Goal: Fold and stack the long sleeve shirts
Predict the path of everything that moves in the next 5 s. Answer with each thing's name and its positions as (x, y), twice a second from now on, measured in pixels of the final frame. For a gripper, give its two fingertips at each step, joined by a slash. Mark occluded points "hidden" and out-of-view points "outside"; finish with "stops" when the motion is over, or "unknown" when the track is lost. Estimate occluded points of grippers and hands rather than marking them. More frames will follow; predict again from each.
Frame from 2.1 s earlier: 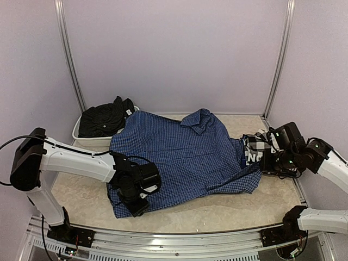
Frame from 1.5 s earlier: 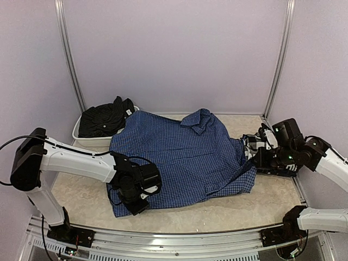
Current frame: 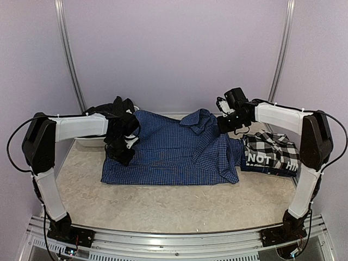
robot's left gripper: (123, 163)/(127, 166) (114, 165)/(115, 165) (113, 166)/(113, 166) (110, 160)/(110, 161) (109, 162)/(112, 164) (101, 155)/(114, 161) (121, 157)/(137, 160) (124, 172)/(140, 173) (120, 170)/(135, 170) (116, 172)/(131, 171) (116, 172)/(132, 172)
robot's right gripper: (221, 128)/(221, 128) (216, 121)/(216, 121) (217, 114)/(217, 114) (214, 109)/(214, 109) (211, 119)/(217, 118) (223, 142)/(239, 137) (229, 169)/(242, 165) (231, 168)/(242, 165) (238, 164)/(248, 160) (240, 167)/(250, 163) (227, 177)/(239, 175)

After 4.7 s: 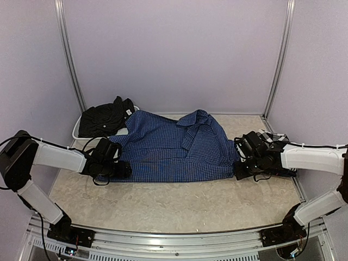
blue checked long sleeve shirt: (170, 151) (170, 151) (169, 151) (169, 151) (169, 151) (169, 152) (168, 154) (167, 155) (167, 160) (168, 164) (169, 165)
robot's left gripper: (116, 172)/(131, 171) (116, 172)/(132, 172) (116, 172)/(132, 172) (115, 173)/(130, 172) (114, 173)/(129, 173) (114, 175)/(129, 174) (112, 179)/(128, 178) (112, 181)/(128, 180) (111, 185)/(127, 184) (106, 190)/(122, 188) (107, 164)/(127, 161)
robot's right gripper: (234, 172)/(245, 169) (225, 178)/(236, 176) (227, 175)/(237, 174) (236, 174)/(245, 173) (245, 171)/(253, 170) (231, 167)/(241, 165) (206, 153)/(213, 151) (207, 166)/(213, 164) (218, 177)/(224, 176) (215, 186)/(224, 184) (202, 143)/(217, 136)

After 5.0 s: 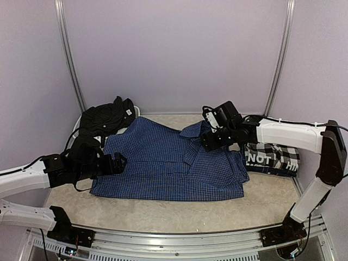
robot's left gripper: (107, 164)/(127, 161) (107, 161)/(128, 159) (111, 162)/(131, 160) (114, 155)/(133, 152) (138, 155)/(153, 150) (170, 162)/(182, 155) (190, 171)/(199, 162) (193, 171)/(202, 161) (193, 174)/(202, 162) (196, 171)/(201, 161) (198, 167)/(201, 161)
robot's right gripper: (202, 143)/(217, 136) (199, 144)/(210, 134) (199, 139)/(200, 137) (206, 118)/(206, 118) (207, 140)/(207, 140) (215, 153)/(215, 153) (215, 156)/(215, 156) stops

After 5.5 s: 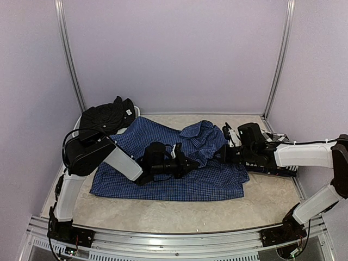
robot's left gripper: (199, 165)/(199, 164) (186, 147)/(186, 147) (175, 121)/(176, 121) (161, 107)/(161, 107) (151, 131)/(152, 131) (130, 162)/(130, 162) (122, 168)/(122, 168) (115, 174)/(115, 174) (111, 175)/(111, 175) (107, 178)/(113, 176) (112, 168)/(123, 165)
robot's right gripper: (213, 156)/(213, 156) (213, 168)/(219, 167) (210, 168)/(222, 167) (215, 161)/(228, 160) (219, 160)/(232, 159) (218, 161)/(232, 159) (217, 162)/(231, 160) (215, 162)/(229, 160) (209, 171)/(223, 168) (208, 176)/(221, 173) (201, 178)/(213, 173)

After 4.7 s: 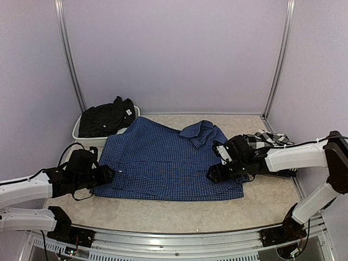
blue checked long sleeve shirt: (169, 165) (169, 165) (169, 165) (169, 169) (169, 175) (169, 182) (169, 184) (169, 184) (170, 180) (171, 177) (171, 176)
robot's left gripper: (105, 175)/(114, 172) (121, 166)/(132, 164) (126, 178)/(138, 177) (127, 187)/(140, 187) (123, 202)/(137, 202) (119, 178)/(139, 177) (119, 158)/(140, 157) (122, 158)/(143, 157) (124, 158)/(144, 157) stops
robot's right gripper: (207, 177)/(220, 173) (199, 181)/(212, 176) (202, 182)/(215, 177) (205, 190)/(218, 184) (206, 205)/(221, 199) (205, 170)/(222, 165) (194, 141)/(207, 141) (195, 145)/(197, 145) (203, 108)/(203, 108) (203, 82)/(203, 82) (203, 80)/(203, 80)

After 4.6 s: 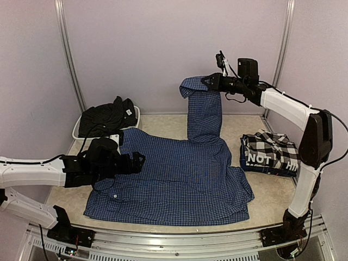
robot's left gripper: (124, 159)/(145, 158) (126, 159)/(147, 158) (122, 153)/(141, 149) (115, 136)/(132, 129) (119, 129)/(133, 122) (115, 129)/(126, 124) (123, 132)/(128, 129) (125, 131)/(126, 130) (119, 127)/(119, 127) (121, 130)/(121, 130) (121, 135)/(121, 135)
robot's right gripper: (203, 81)/(203, 81) (204, 76)/(204, 76) (205, 76)/(205, 76) (212, 101)/(212, 101) (219, 118)/(219, 118) (224, 118)/(224, 118) (222, 123)/(222, 123) (222, 126)/(222, 126) (226, 123)/(226, 123) (236, 129)/(236, 129) (241, 142)/(241, 142)

